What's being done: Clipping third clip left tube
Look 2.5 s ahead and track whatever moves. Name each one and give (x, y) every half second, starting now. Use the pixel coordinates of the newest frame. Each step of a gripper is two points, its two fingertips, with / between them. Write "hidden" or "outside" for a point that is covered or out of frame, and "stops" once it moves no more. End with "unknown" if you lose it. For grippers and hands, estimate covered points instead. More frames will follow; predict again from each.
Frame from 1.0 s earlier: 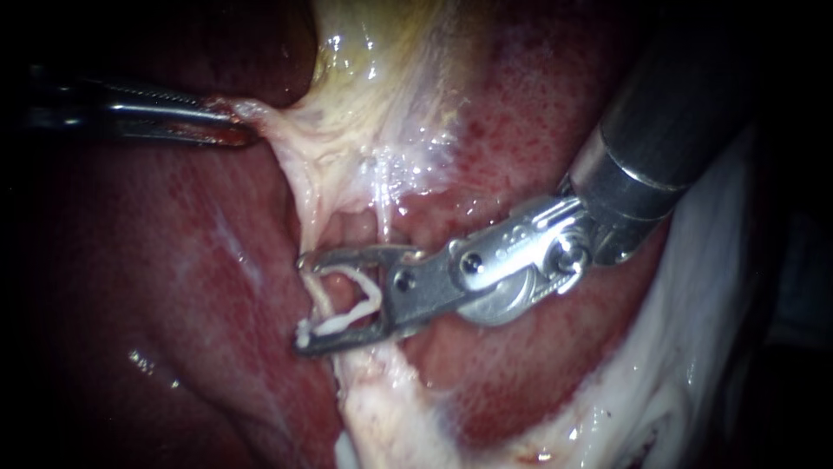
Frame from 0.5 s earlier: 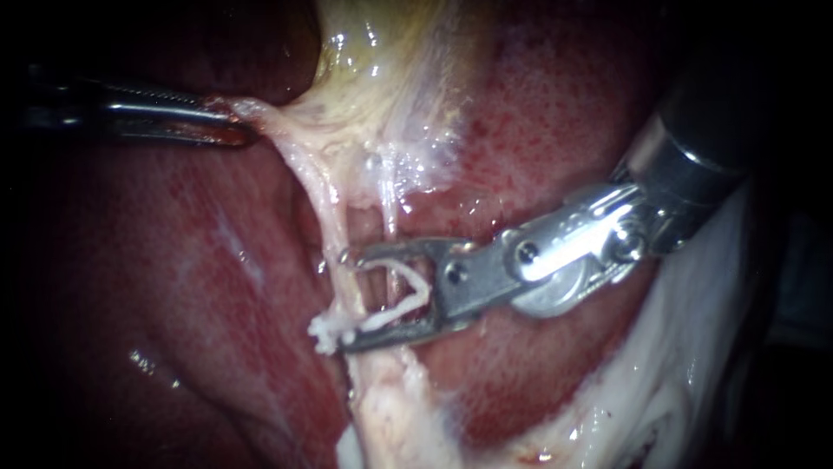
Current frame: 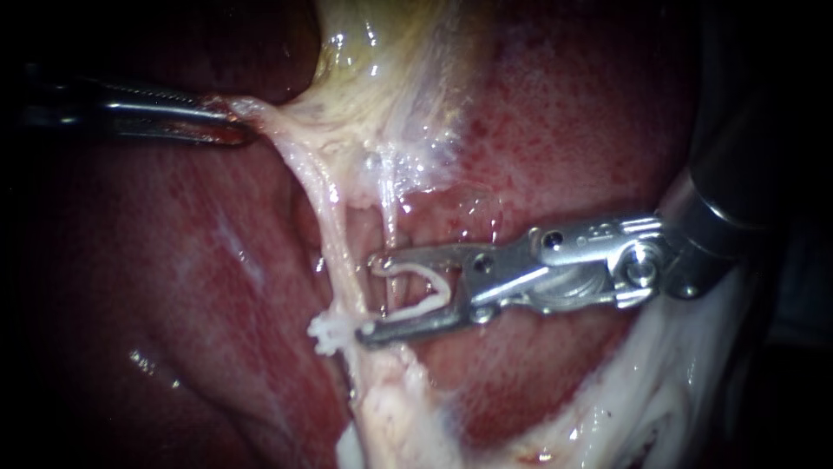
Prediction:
white surgical clip: (410, 292) (401, 287) (347, 286) (320, 287) (315, 282) (314, 278)
right gripper: (371, 262)/(359, 337) (359, 267)/(355, 326) (305, 265)/(297, 320) (277, 264)/(266, 321) (268, 267)/(262, 299) (264, 270)/(263, 281)

